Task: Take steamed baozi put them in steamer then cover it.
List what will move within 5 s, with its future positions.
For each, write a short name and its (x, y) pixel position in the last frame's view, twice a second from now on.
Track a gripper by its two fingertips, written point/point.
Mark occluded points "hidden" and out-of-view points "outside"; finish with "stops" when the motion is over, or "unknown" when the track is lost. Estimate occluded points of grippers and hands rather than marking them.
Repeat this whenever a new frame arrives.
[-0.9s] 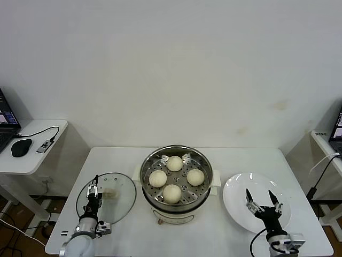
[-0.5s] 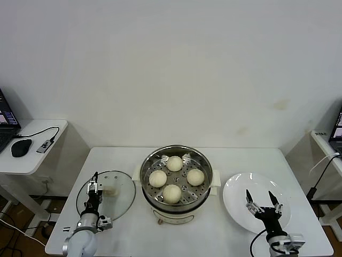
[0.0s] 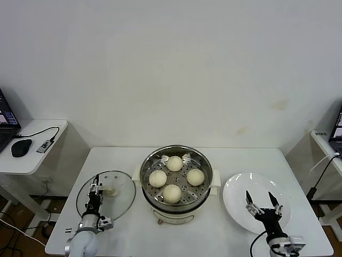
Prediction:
glass lid with cream handle: (106, 197) (104, 197) (97, 195) (84, 188) (85, 175) (106, 166) (141, 164) (168, 166) (180, 170) (178, 172) (176, 175)
robot's left gripper: (99, 174)/(103, 184) (100, 181)/(101, 183) (94, 180)/(94, 181) (75, 172)/(76, 173) (66, 153)/(67, 154) (89, 146)/(91, 148) (133, 141)/(133, 142) (165, 144)/(166, 145) (174, 149)/(175, 151) (174, 153)/(175, 154) (173, 155)/(173, 157)
robot's right gripper: (269, 194)/(248, 192) (270, 194)/(249, 192) (271, 190)/(250, 188) (271, 189)/(250, 187) (275, 190)/(254, 188) (279, 194)/(257, 191) (282, 196)/(260, 193) (282, 198)/(260, 194) (283, 197)/(261, 193) (280, 197)/(259, 193) (279, 196)/(258, 193)

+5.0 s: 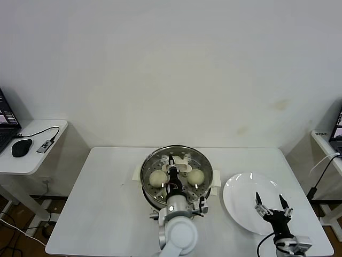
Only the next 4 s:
robot's left gripper: (173, 155)/(173, 157) (176, 154)/(176, 158) (178, 151)/(181, 165) (174, 156)/(180, 173) (146, 149)/(159, 165) (123, 147)/(141, 159) (104, 170)/(127, 176) (102, 199)/(125, 202) (102, 210)/(125, 213)
robot's right gripper: (279, 196)/(258, 193) (279, 197)/(257, 193) (279, 197)/(258, 194) (280, 196)/(258, 193) (278, 194)/(256, 191) (276, 190)/(254, 189) (276, 196)/(253, 196) (270, 209)/(248, 209) (267, 210)/(245, 212)

